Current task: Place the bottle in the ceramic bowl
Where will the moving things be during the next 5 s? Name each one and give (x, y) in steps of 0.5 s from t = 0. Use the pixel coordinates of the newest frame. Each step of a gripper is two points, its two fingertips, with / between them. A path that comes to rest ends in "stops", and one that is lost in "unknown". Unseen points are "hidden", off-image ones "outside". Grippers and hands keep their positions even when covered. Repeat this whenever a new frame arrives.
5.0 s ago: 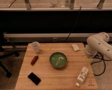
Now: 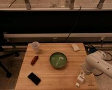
white labeled plastic bottle: (82, 76) (82, 76) (82, 76) (82, 76) (82, 76) (82, 76) (82, 76) (82, 76) (82, 76) (81, 75) (80, 74)
robot's right gripper: (86, 81)/(79, 67) (86, 82)/(78, 69) (86, 82)/(78, 69) (85, 82)/(78, 70) (85, 83)/(77, 70) (85, 83)/(77, 70) (84, 83)/(77, 70) (84, 83)/(77, 70) (86, 82)/(76, 71) (83, 79)/(78, 74) (80, 75)/(79, 74)

